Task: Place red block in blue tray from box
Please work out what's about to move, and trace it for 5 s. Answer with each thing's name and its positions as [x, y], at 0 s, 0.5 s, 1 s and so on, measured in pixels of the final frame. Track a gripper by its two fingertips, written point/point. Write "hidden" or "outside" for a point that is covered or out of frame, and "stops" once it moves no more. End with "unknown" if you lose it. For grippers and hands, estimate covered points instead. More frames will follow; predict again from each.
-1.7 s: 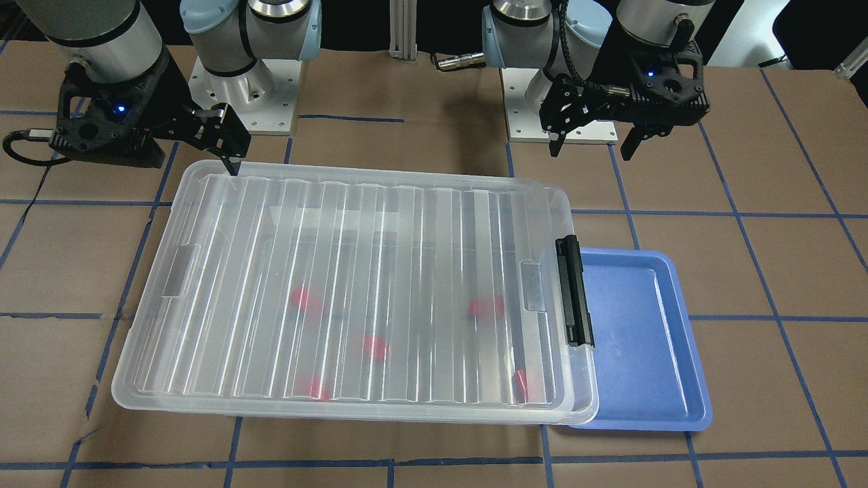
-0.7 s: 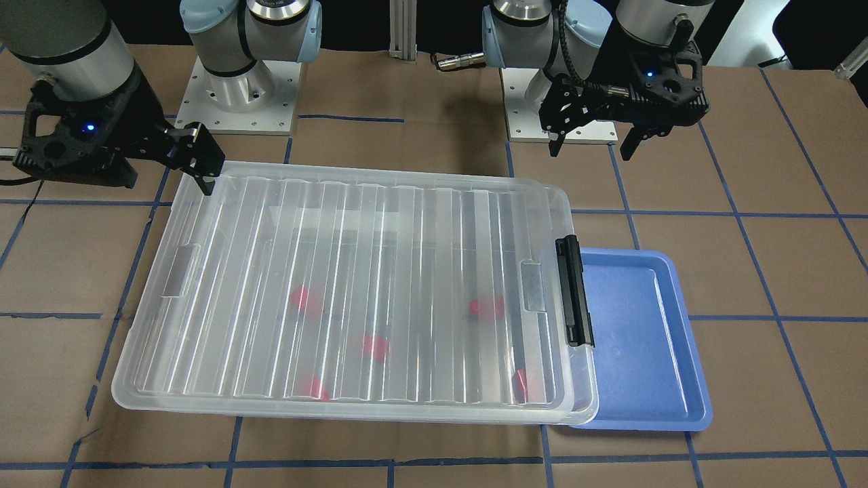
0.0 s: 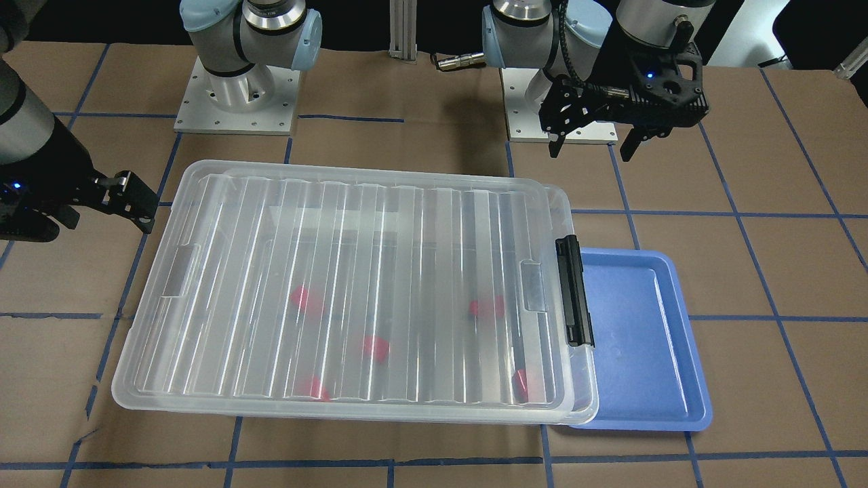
clear plastic box lid: [353, 286] [353, 286] [353, 286] [351, 286] [345, 285] [338, 285] [329, 284] [307, 283] [286, 282] [263, 280] [248, 279]
robot's left gripper: [620, 157]/[555, 153] [620, 158]/[555, 154] [619, 160]/[554, 156] [619, 159]/[554, 155] [618, 159]/[554, 155] [619, 159]/[554, 155] [619, 158]/[554, 154] [623, 159]/[557, 154] [632, 157]/[565, 149] [619, 163]/[554, 143] [594, 173]/[541, 134]
robot's right gripper: [149, 225]/[79, 220] [158, 247]/[94, 243] [169, 248]/[108, 244] [177, 246]/[118, 243] [178, 247]/[119, 245] [168, 250]/[107, 250] [151, 251]/[89, 252] [126, 254]/[63, 257] [110, 252]/[46, 255] [84, 249]/[19, 254] [70, 246]/[4, 251]

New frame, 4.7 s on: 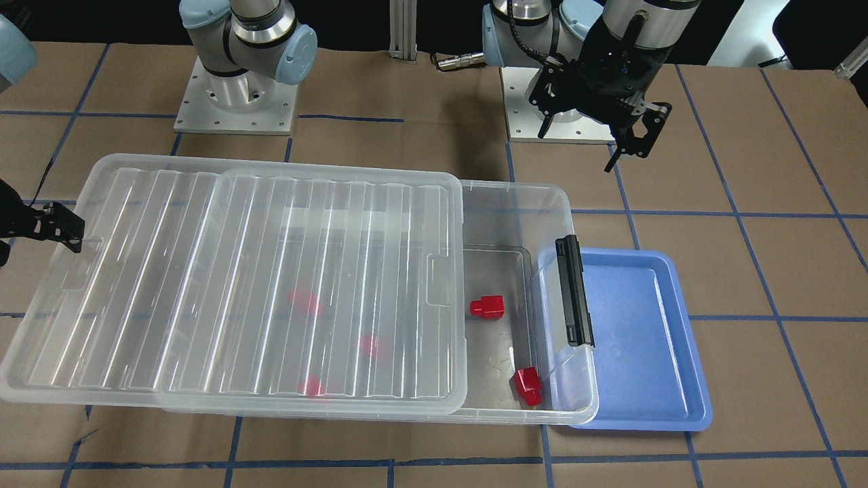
clear plastic box lid: [252, 279] [243, 279] [234, 278] stops
red block: [487, 308] [487, 308] [487, 308] [487, 308] [487, 308] [487, 308] [487, 308] [487, 308] [489, 309] [499, 306] [534, 277]
robot's left gripper: [605, 167]/[545, 136] [588, 179]/[543, 136] [567, 204]/[544, 154] [541, 258]/[528, 206] [517, 311]/[508, 260] [504, 325]/[497, 277] [493, 325]/[487, 282] [490, 329]/[485, 290] [489, 322]/[486, 303] [497, 316]/[494, 298] [523, 286]/[518, 267]
robot's right gripper: [77, 247]/[11, 253] [61, 244]/outside [51, 242]/outside [14, 241]/outside [29, 224]/outside [122, 207]/[44, 196] [213, 197]/[140, 185] [234, 189]/[162, 181] [234, 183]/[161, 177] [226, 183]/[153, 176] [226, 183]/[153, 176]

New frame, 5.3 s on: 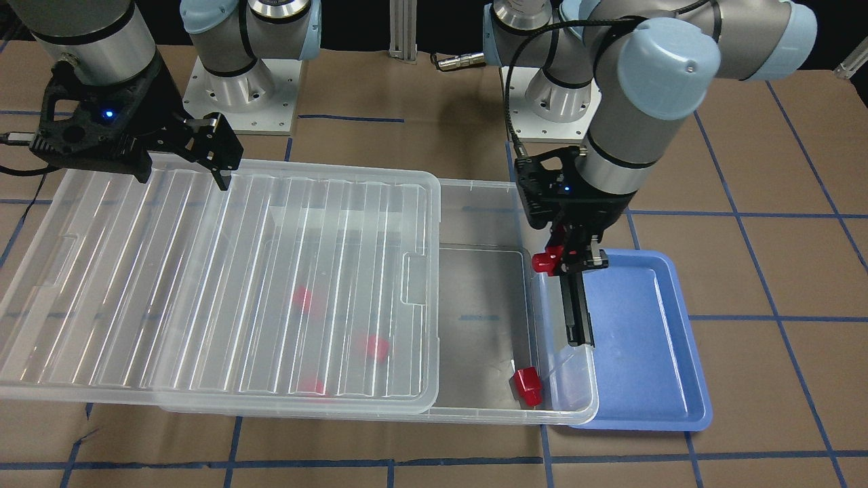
clear plastic box lid: [228, 278] [228, 278] [228, 278] [228, 278] [228, 278] [228, 278] [228, 278] [235, 279] [247, 280] [261, 281] [278, 282]
red block: [552, 262] [580, 275] [608, 289] [626, 300] [620, 304] [616, 308] stops
robot's left gripper: [557, 273]/[550, 253] [635, 280]/[627, 261] [642, 296]/[639, 277] [625, 311]/[622, 294] [618, 314]/[615, 297] [616, 315]/[613, 298] [617, 317]/[614, 300] [625, 327]/[617, 288] [642, 304]/[629, 259] [646, 258]/[617, 204] [617, 227]/[566, 182]
robot's right gripper: [223, 185]/[150, 177] [198, 190]/[125, 180] [122, 196]/[48, 188] [36, 202]/outside outside [5, 231]/outside [28, 229]/outside [37, 228]/outside [48, 230]/outside [67, 237]/[11, 234] [84, 239]/[28, 236]

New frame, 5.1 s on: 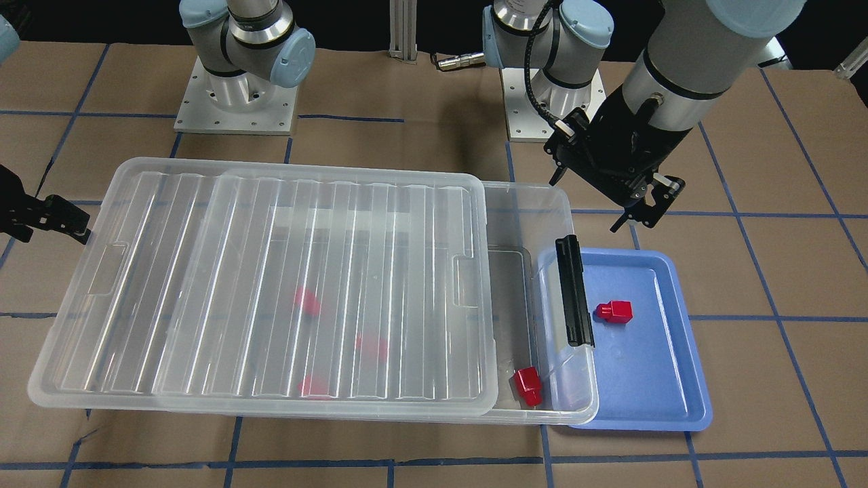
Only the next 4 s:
clear plastic box lid: [281, 282] [306, 285] [322, 285] [336, 285] [344, 285] [352, 286] stops
robot's left gripper: [613, 224]/[559, 182] [607, 193]/[539, 176] [613, 168]/[543, 161] [627, 168]/[557, 162] [635, 169]/[564, 162] [635, 169]/[564, 163] [635, 170]/[564, 163] [636, 170]/[565, 164] [638, 161]/[568, 156]
robot's right gripper: [87, 239]/[31, 237] [109, 240]/[53, 237] [129, 242]/[72, 238] [143, 240]/[88, 237] [161, 241]/[105, 238] [144, 239]/[84, 235] [126, 218]/[58, 213] [196, 195]/[125, 186] [231, 186]/[160, 177]

